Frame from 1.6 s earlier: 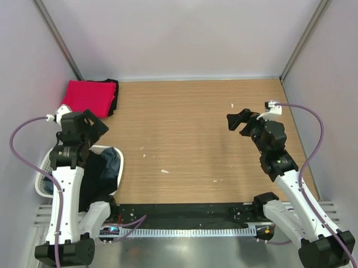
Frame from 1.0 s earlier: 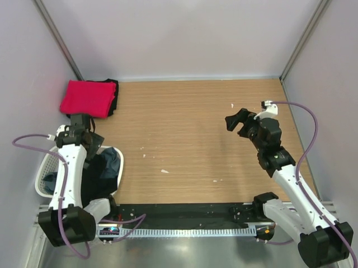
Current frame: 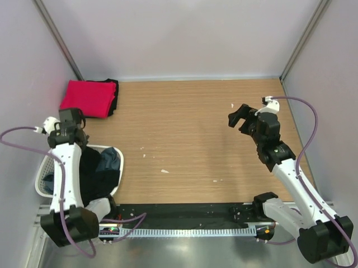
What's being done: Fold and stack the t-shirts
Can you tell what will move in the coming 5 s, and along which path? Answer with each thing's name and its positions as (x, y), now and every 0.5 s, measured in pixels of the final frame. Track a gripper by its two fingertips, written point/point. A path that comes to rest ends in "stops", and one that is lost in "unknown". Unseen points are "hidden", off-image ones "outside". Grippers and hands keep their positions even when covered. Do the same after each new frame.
black t-shirt with blue star: (94, 175) (133, 142) (167, 117) (181, 130) (194, 142) (200, 147) stops
robot's left gripper: (79, 148)/(79, 148) (77, 76)/(77, 76) (201, 94)/(202, 94) (186, 143)/(186, 143) (188, 168)/(189, 169) (173, 147)/(192, 150) (158, 123)/(175, 119) (160, 127)/(171, 125) (165, 126)/(165, 126) (169, 115)/(176, 115) (164, 124)/(171, 124)
robot's right gripper: (230, 115)/(248, 120) (240, 105)/(258, 115) (264, 114)/(282, 129) (246, 126)/(266, 136) (223, 136)/(241, 142) (229, 142)/(247, 149) (215, 146)/(231, 151) (206, 151)/(221, 153) (207, 154)/(220, 156) (210, 155)/(223, 157) (210, 156)/(223, 158)

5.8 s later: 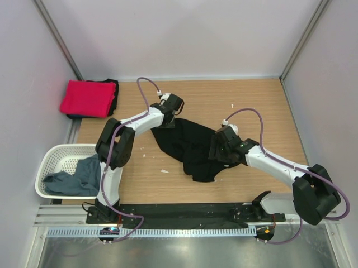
black t-shirt with blue star: (199, 148) (198, 148) (197, 149) (186, 154) (184, 155) (183, 147) (182, 131) (180, 115) (186, 147) (185, 158) (188, 161)
robot's left gripper: (161, 126)/(168, 125) (164, 126)/(165, 126) (157, 133)/(157, 133) (132, 160)/(132, 160) (132, 165)/(132, 164) (130, 152)/(131, 152) (111, 132)/(111, 132) (95, 88)/(96, 88) (120, 112)/(121, 112) (125, 142)/(125, 142) (118, 149)/(118, 149)
robot's right gripper: (209, 156)/(222, 158) (209, 156)/(222, 158) (209, 156)/(222, 158) (210, 155)/(223, 157) (212, 163)/(224, 165) (218, 144)/(218, 144) (242, 117)/(242, 117) (279, 62)/(279, 62) (256, 111)/(257, 111) (231, 182)/(233, 183) (212, 130)/(232, 134)

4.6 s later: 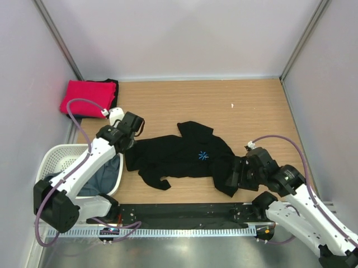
black t-shirt with blue star: (185, 159) (189, 161) (189, 161) (189, 161) (190, 156) (196, 127) (197, 115) (199, 139) (201, 159) (201, 165) (200, 169)
robot's left gripper: (124, 143)/(124, 143) (119, 151)/(119, 151) (121, 153)/(121, 153) (122, 154)/(122, 153) (121, 147)/(121, 147) (120, 101)/(120, 101) (69, 85)/(69, 85) (79, 99)/(79, 99) (135, 134)/(135, 134) (134, 136)/(147, 127) (120, 140)/(134, 128)
robot's right gripper: (226, 183)/(238, 186) (207, 125)/(226, 129) (209, 121)/(221, 125) (206, 127)/(215, 130) (210, 125)/(210, 125) (235, 52)/(235, 52) (303, 28)/(303, 28) (342, 24)/(342, 24) (239, 105)/(239, 105) (242, 106)/(242, 106) (241, 103)/(241, 103)

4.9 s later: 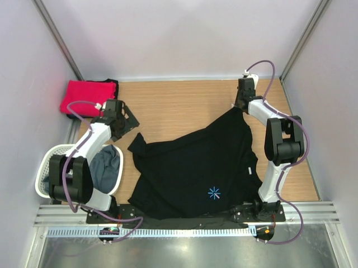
black t-shirt with blue star: (200, 169) (202, 168) (204, 164) (204, 164) (204, 164) (204, 156) (201, 121) (191, 115) (205, 119) (203, 132) (187, 142)
robot's left gripper: (122, 136)/(136, 125) (128, 143)/(139, 132) (135, 143)/(146, 134) (145, 138)/(151, 132) (146, 134)/(146, 134) (138, 115)/(138, 114) (110, 95)/(110, 95) (83, 94)/(83, 94) (59, 102)/(59, 102) (42, 108)/(42, 108) (105, 81)/(105, 81)
robot's right gripper: (242, 103)/(242, 103) (250, 103)/(250, 103) (265, 113)/(265, 113) (264, 113)/(264, 113) (264, 113)/(264, 113) (265, 97)/(265, 97) (287, 47)/(287, 47) (300, 47)/(300, 47) (337, 49)/(337, 49) (335, 49)/(335, 49) (274, 71)/(274, 71)

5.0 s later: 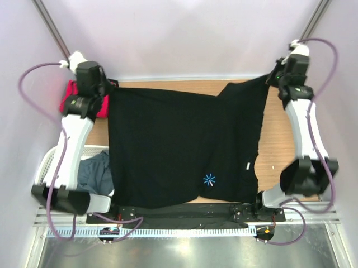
black t-shirt with blue star: (186, 143) (193, 131) (207, 95) (224, 90) (214, 116) (202, 139) (199, 117) (220, 79) (213, 90) (204, 117) (197, 137)
robot's left gripper: (107, 82)/(107, 82) (131, 84)/(131, 84) (119, 67)/(119, 66) (92, 79)/(92, 79) (60, 63)/(60, 63) (122, 97)/(123, 97) (129, 77)/(129, 77) (110, 54)/(110, 54) (82, 58)/(82, 57) (26, 67)/(26, 67) (112, 77)/(112, 77)
robot's right gripper: (271, 75)/(271, 75) (261, 69)/(261, 69) (287, 27)/(287, 27) outside outside (283, 49)/(284, 49) (268, 48)/(268, 48) (311, 4)/(311, 4) (350, 7)/(351, 7) outside (299, 24)/(299, 24)

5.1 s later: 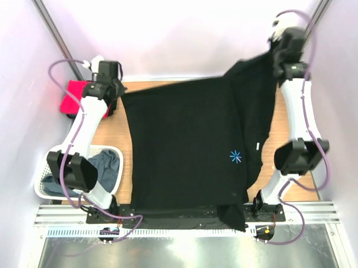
black t-shirt with blue star: (196, 141) (194, 134) (194, 134) (194, 133) (194, 131) (194, 132) (194, 134) (194, 136) stops
robot's left gripper: (119, 91)/(119, 91) (131, 87)/(131, 87) (131, 84)/(131, 84) (131, 85)/(131, 85) (133, 77)/(133, 77) (135, 79)/(135, 79) (132, 88)/(133, 88) (129, 88)/(129, 88) (129, 97)/(129, 97) (128, 95)/(128, 95) (126, 94)/(127, 94)
robot's right gripper: (278, 49)/(278, 49) (255, 74)/(255, 74) (248, 70)/(248, 70) (250, 75)/(250, 75) (253, 63)/(253, 63) (251, 70)/(251, 70) (249, 80)/(249, 80) (253, 84)/(253, 84) (251, 99)/(251, 99) stops

